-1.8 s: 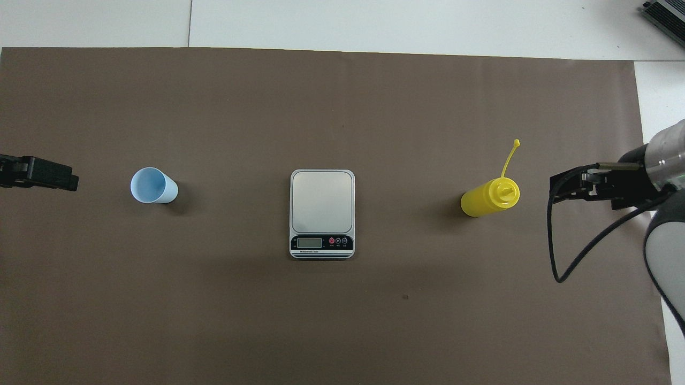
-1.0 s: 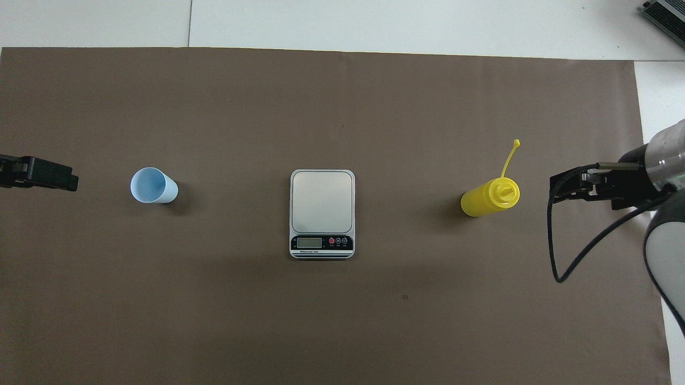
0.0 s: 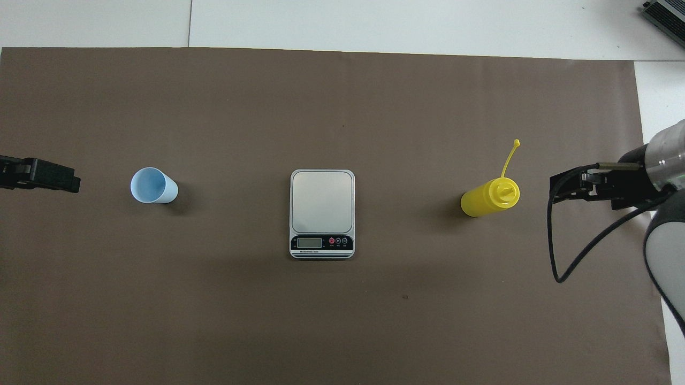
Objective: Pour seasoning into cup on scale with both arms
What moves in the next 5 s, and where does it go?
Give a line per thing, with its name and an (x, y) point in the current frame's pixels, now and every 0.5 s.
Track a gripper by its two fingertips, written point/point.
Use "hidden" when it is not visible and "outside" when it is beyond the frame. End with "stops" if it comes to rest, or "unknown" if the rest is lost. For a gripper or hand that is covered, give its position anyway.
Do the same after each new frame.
light blue cup: (154, 186) (154, 186) (154, 186) (154, 186) (154, 186) (154, 186) (152, 180) (144, 167) (194, 160) (260, 168) (299, 182)
robot's left gripper: (74, 185)/(14, 183) (97, 180)/(42, 180) (129, 165)/(84, 170) (134, 169)/(92, 177) (149, 176)/(110, 184) (149, 178)/(114, 185) (138, 182)/(131, 184) (125, 168)/(123, 168) (180, 154)/(178, 154) (257, 176)/(255, 177) (288, 187)/(286, 187)

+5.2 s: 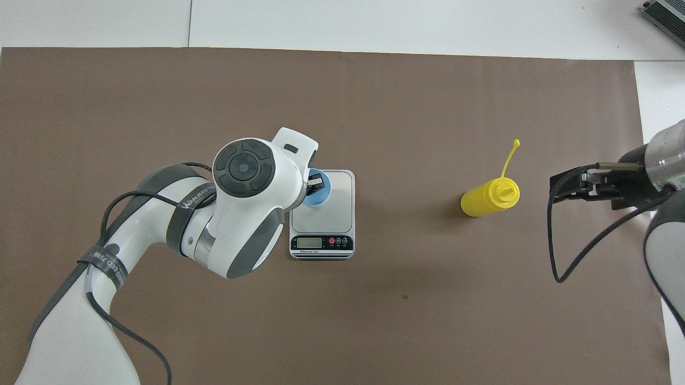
robot's left gripper: (298, 193)/(296, 194) (301, 187)/(299, 188) (301, 188)/(299, 189) (310, 180)/(284, 190) (251, 156)/(206, 168) (181, 164)/(132, 168) (130, 170)/(79, 168) (103, 173)/(48, 171) (78, 163)/(19, 164) (71, 168)/(9, 168) (74, 177)/(13, 176)
robot's right gripper: (614, 201)/(555, 195) (614, 201)/(555, 195) (614, 201)/(555, 195) (614, 201)/(555, 195) (614, 202)/(555, 196) (621, 194)/(571, 206) (590, 185)/(562, 214) (563, 188)/(547, 219) (540, 191)/(526, 223) (520, 191)/(508, 223) (493, 190)/(483, 222)

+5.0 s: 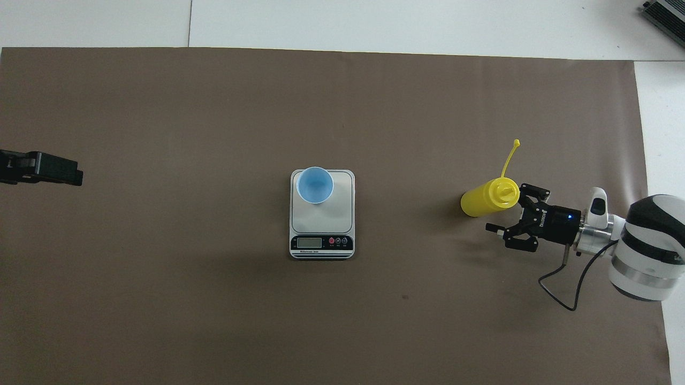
yellow squeeze bottle: (490, 197) (484, 197) (486, 194) (486, 187) (486, 182) (470, 153) (437, 154) (419, 156) (400, 155) (393, 153) (381, 155)
robot's right gripper: (493, 190)/(483, 222) (489, 183)/(479, 215) (485, 172)/(473, 204) (479, 172)/(469, 197) (471, 161)/(465, 179) (458, 145)/(452, 167) (433, 142)/(425, 163) (411, 141)/(405, 163) (395, 135)/(393, 156) (375, 141)/(377, 161) (380, 137)/(386, 156)

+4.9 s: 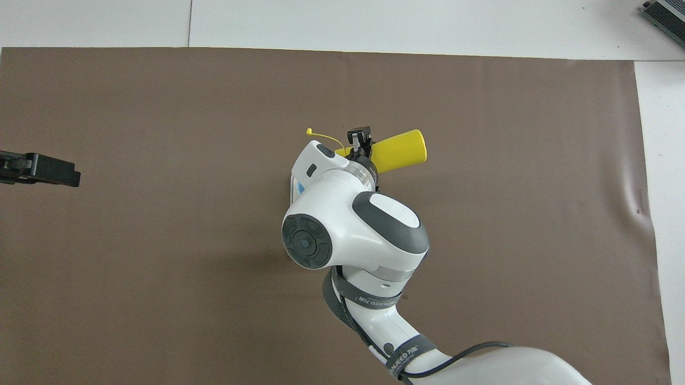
yellow squeeze bottle: (381, 155) (381, 154) (381, 154) (378, 154) (377, 151) (399, 143) (419, 135) (448, 133) (500, 145) (505, 170) (493, 183)
robot's right gripper: (378, 136)/(384, 155) (377, 139)/(384, 158) (376, 139)/(383, 157) (373, 139)/(380, 157) (368, 137)/(375, 156) (392, 119)/(394, 141) (411, 122)/(407, 145) (442, 116)/(436, 139) (491, 135)/(486, 157) (489, 159)/(483, 178) (477, 174)/(471, 192)

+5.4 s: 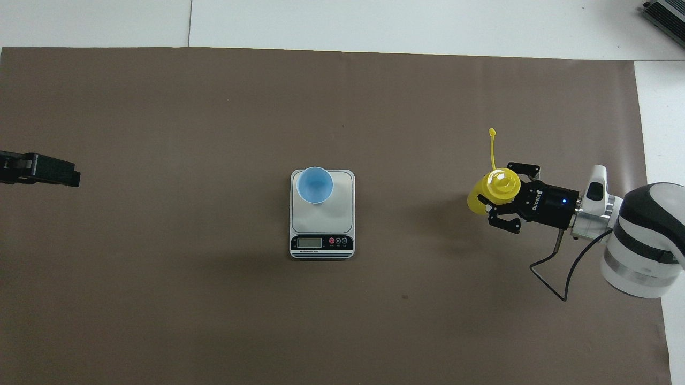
yellow squeeze bottle: (493, 190) (499, 197) (502, 198) stops
robot's right gripper: (482, 177)/(475, 195) (487, 184)/(481, 201) (499, 170)/(486, 207) (521, 182)/(512, 220) (557, 167)/(549, 208) (562, 159)/(548, 201) (564, 167)/(535, 203) (564, 178)/(514, 193) (592, 166)/(534, 177) (615, 192)/(554, 195) (619, 201)/(558, 200)

